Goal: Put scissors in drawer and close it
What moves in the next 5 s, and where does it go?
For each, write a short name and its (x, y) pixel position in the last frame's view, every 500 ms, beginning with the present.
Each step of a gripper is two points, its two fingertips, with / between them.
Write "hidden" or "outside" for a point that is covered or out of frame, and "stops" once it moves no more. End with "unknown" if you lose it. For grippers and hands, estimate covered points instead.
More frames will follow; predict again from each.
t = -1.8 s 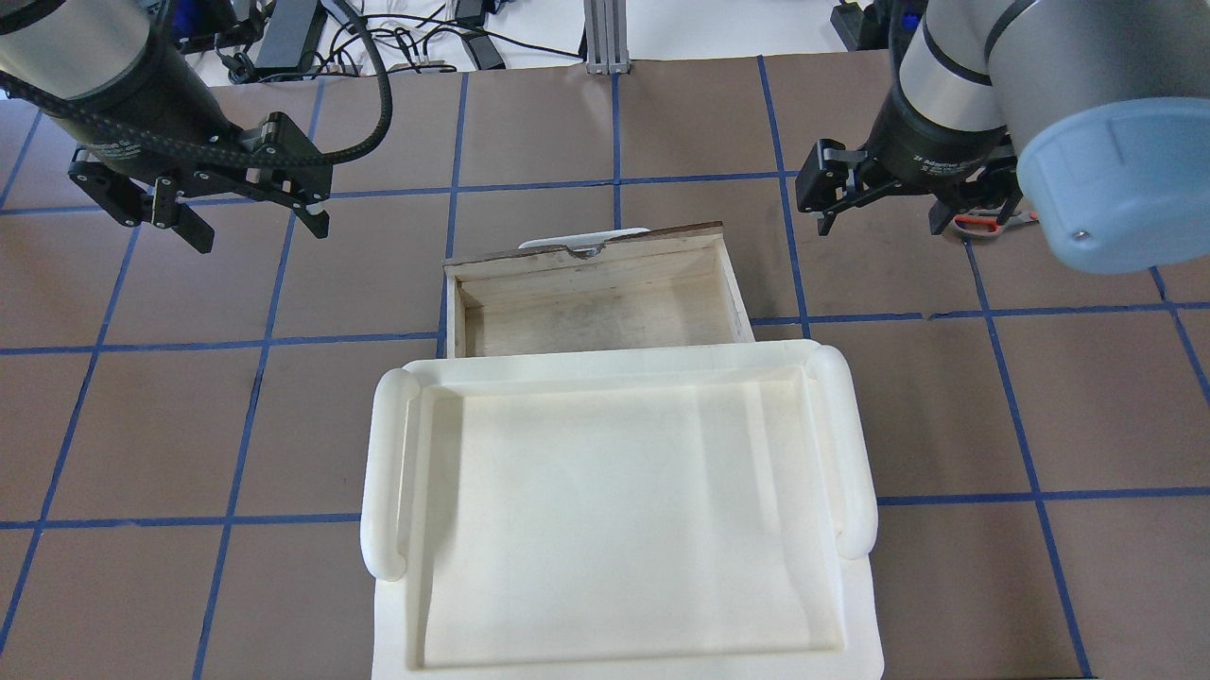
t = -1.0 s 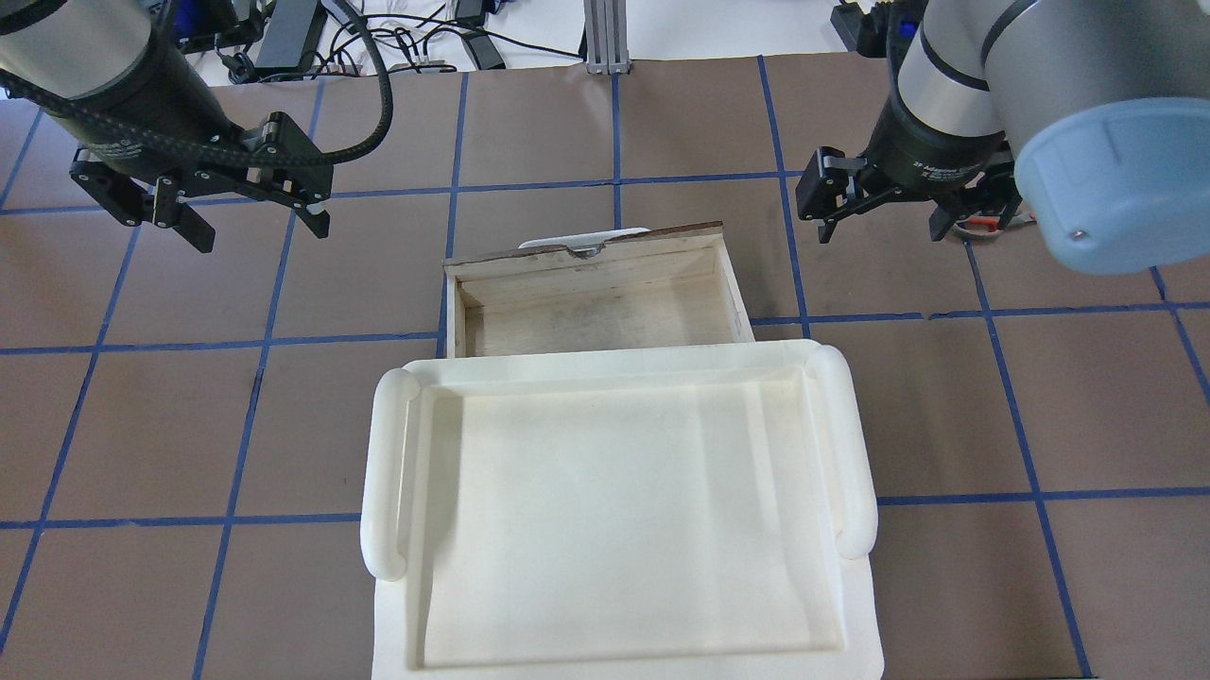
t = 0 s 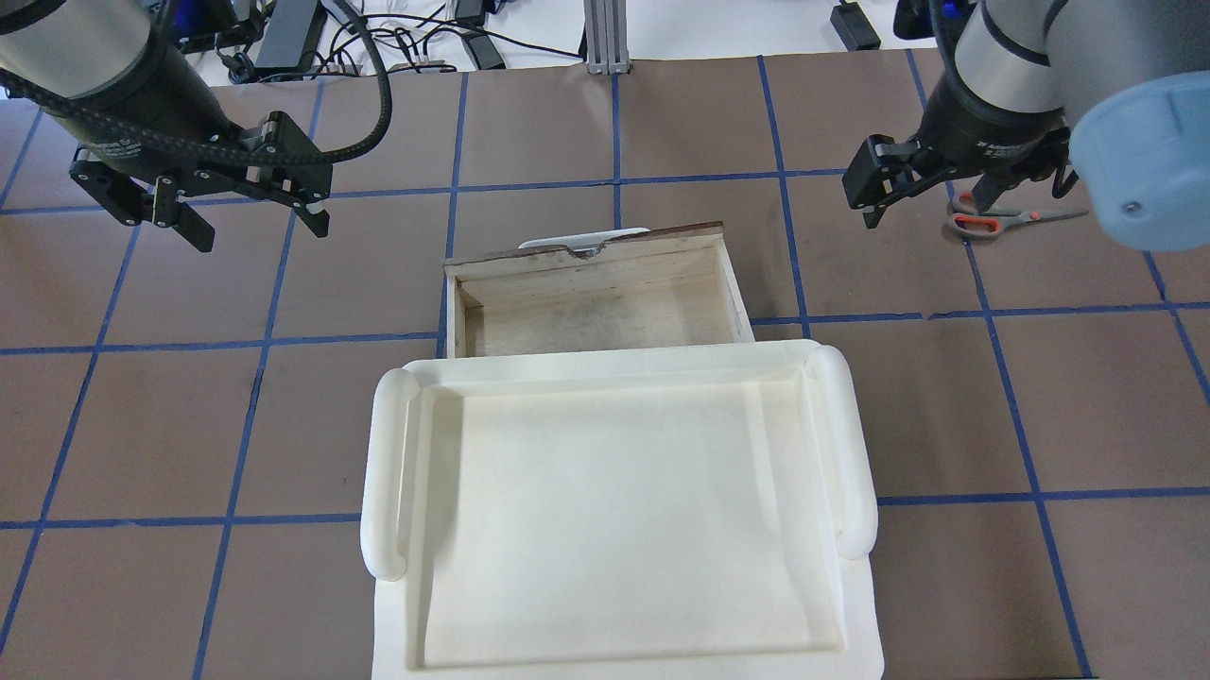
robot's right gripper: (875, 217)/(977, 202) (994, 192)/(1089, 160) (1083, 202)/(1146, 149) (1084, 216)/(1111, 156) (1064, 240)/(1065, 180) (1055, 240)/(1046, 181) (1046, 231)/(1035, 175) (1037, 238)/(1026, 183) (1034, 238)/(1023, 185) (1031, 241)/(1020, 190) (1025, 232)/(1020, 211)

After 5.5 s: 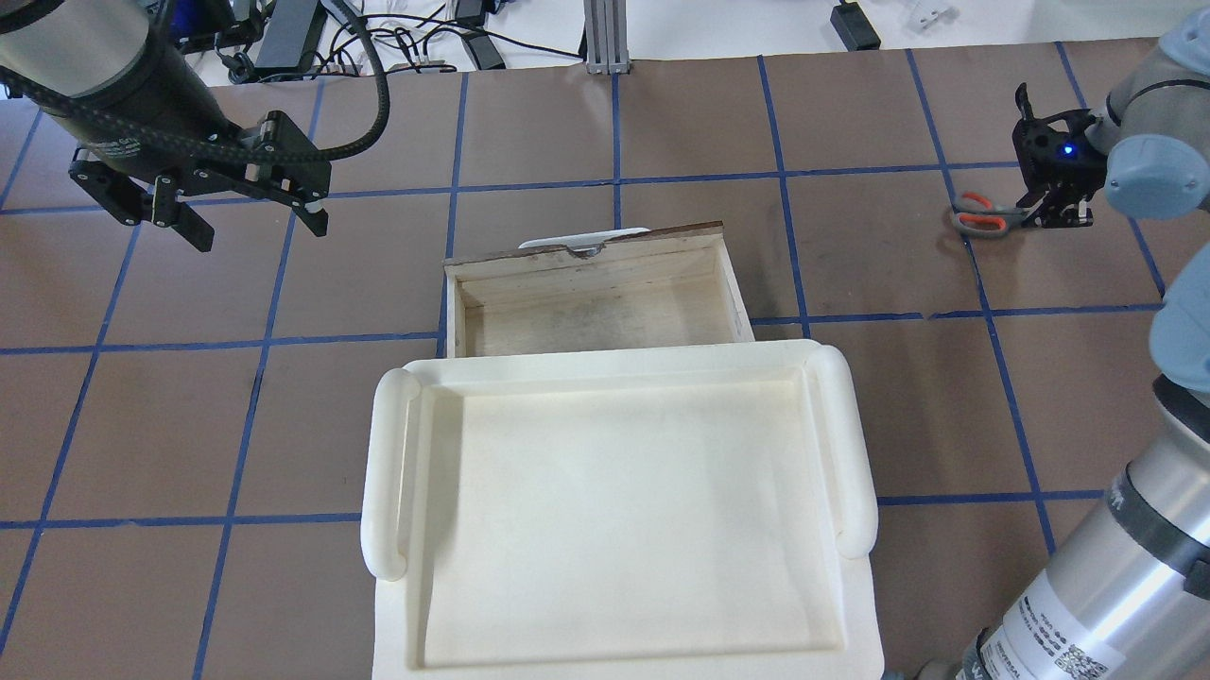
orange and grey scissors: (1010, 213) (1019, 187) (980, 166) (864, 193) (748, 219) (648, 253) (603, 294) (589, 314) (588, 325) stops
robot's right gripper: (1033, 221)/(1028, 203) (1049, 193)/(1044, 176) (1010, 167)/(1002, 149) (909, 175)/(901, 155) (787, 209)/(781, 189) (672, 263)/(667, 241) (631, 308)/(625, 287) (621, 324)/(616, 305) (607, 328)/(606, 299) (619, 299)/(640, 226) (714, 217)/(786, 170)

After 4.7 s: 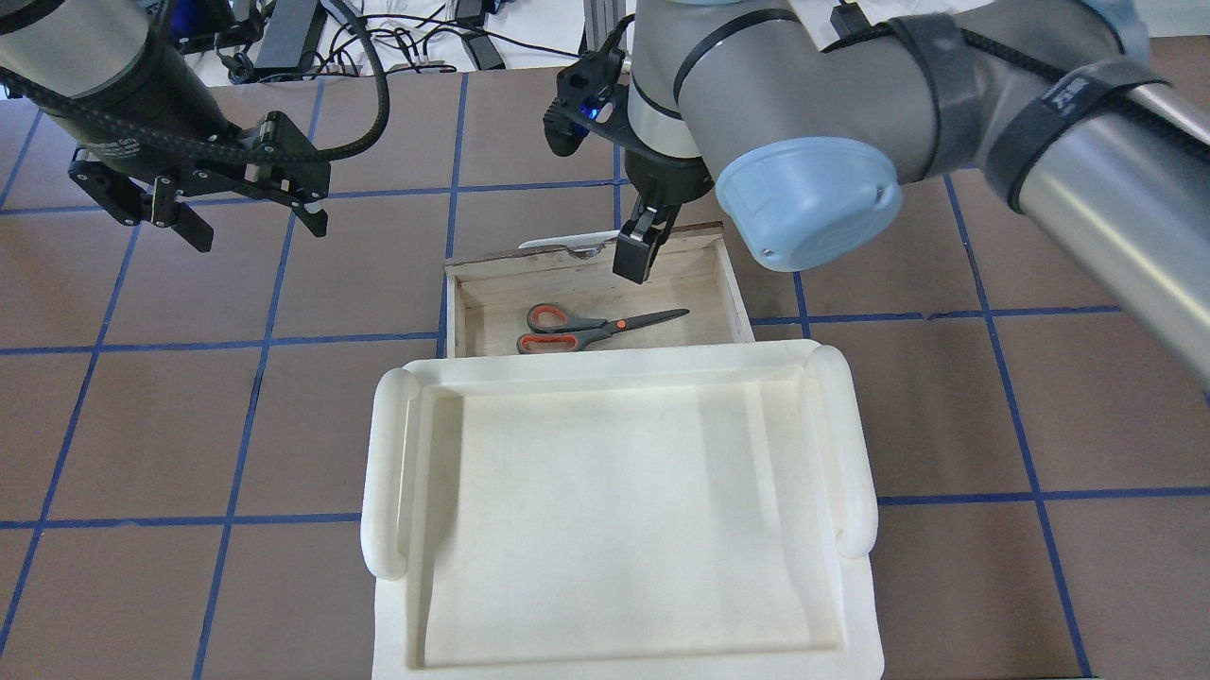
robot's left gripper: (215, 243)/(320, 228) (230, 234)/(332, 221) (261, 228)/(355, 216) (306, 241)/(388, 233) (364, 201)/(437, 197) (457, 192)/(525, 178) (510, 207)/(573, 184) (527, 231)/(587, 212) (545, 247)/(606, 233) (559, 269)/(620, 256) (564, 291)/(626, 281)
robot's right gripper: (642, 272)/(681, 202) (757, 195)/(838, 159) (855, 158)/(949, 133) (862, 184)/(958, 163) stops

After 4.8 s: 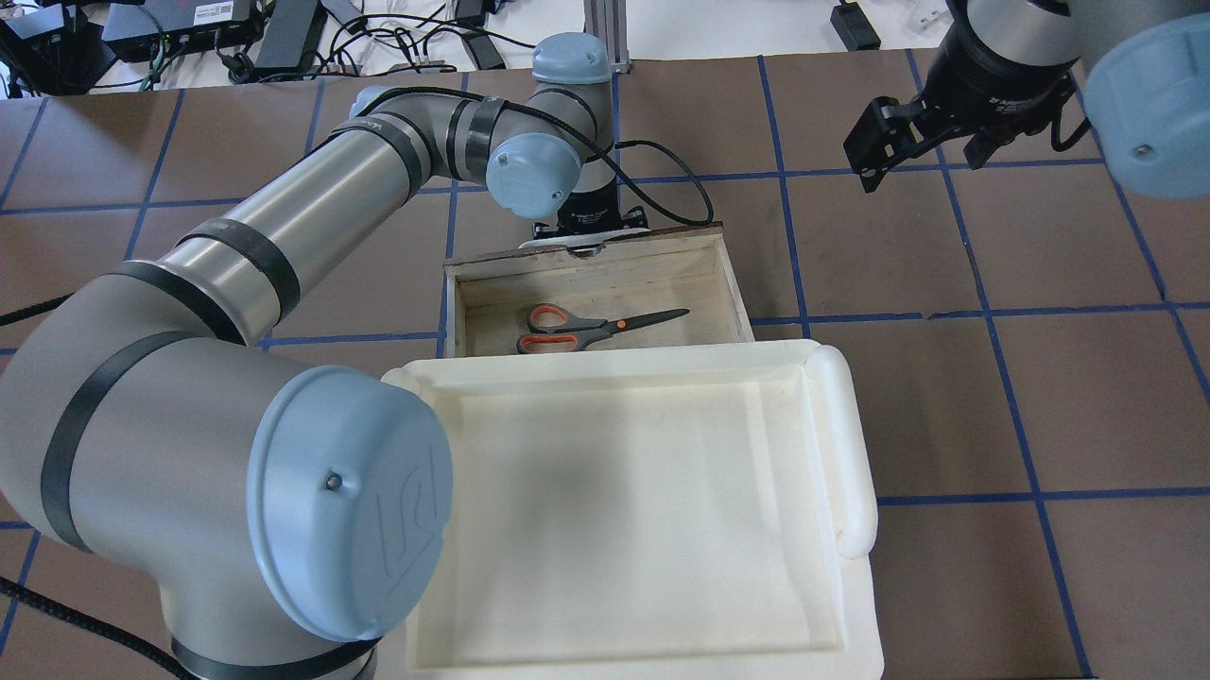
wooden drawer with white handle: (597, 306) (597, 308) (597, 305) (600, 311) (603, 321) (603, 334) (605, 365) (607, 396) (608, 414) hidden hidden
robot's left gripper: (564, 283)/(625, 272) (564, 295)/(627, 285) (564, 288)/(627, 278) (566, 282)/(631, 270) (567, 278)/(633, 266) (563, 273)/(632, 260) (556, 281)/(629, 269) (546, 323)/(622, 313) (544, 328)/(621, 319) (539, 357)/(619, 350) (539, 355)/(620, 347)

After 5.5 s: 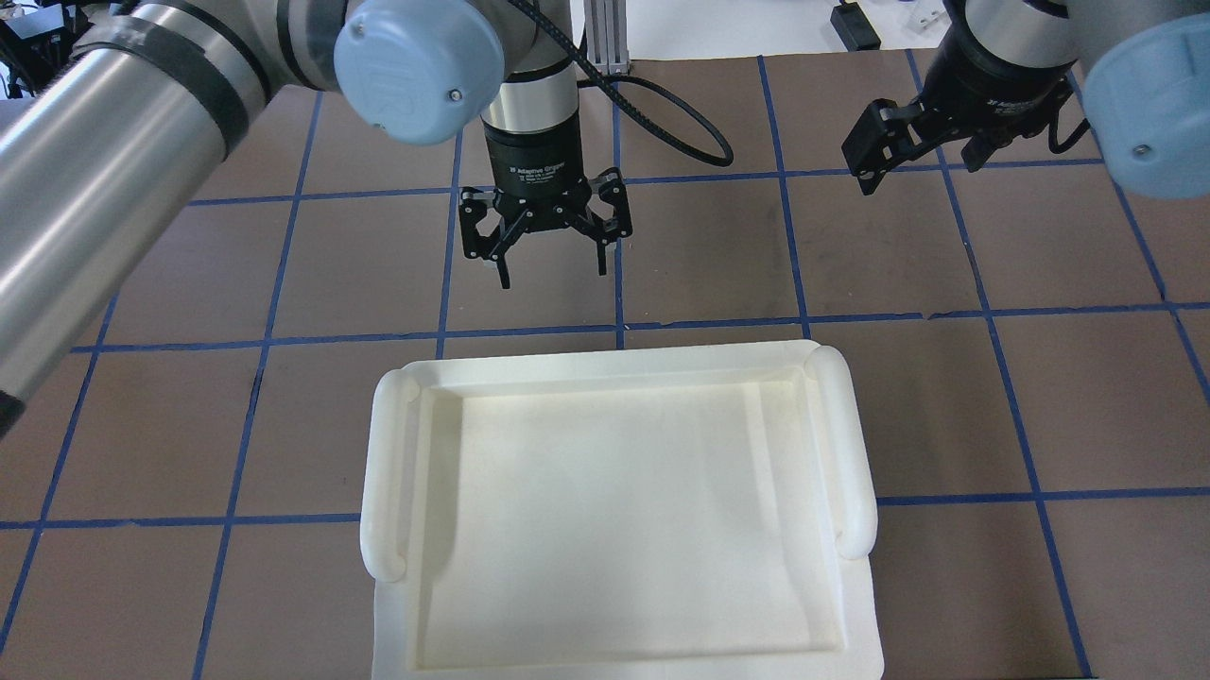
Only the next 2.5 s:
robot's left gripper: (508, 283)/(595, 270) (387, 229)/(488, 228) (307, 195)/(405, 196) (289, 197)/(389, 198) (275, 223)/(375, 222) (266, 236)/(365, 232)

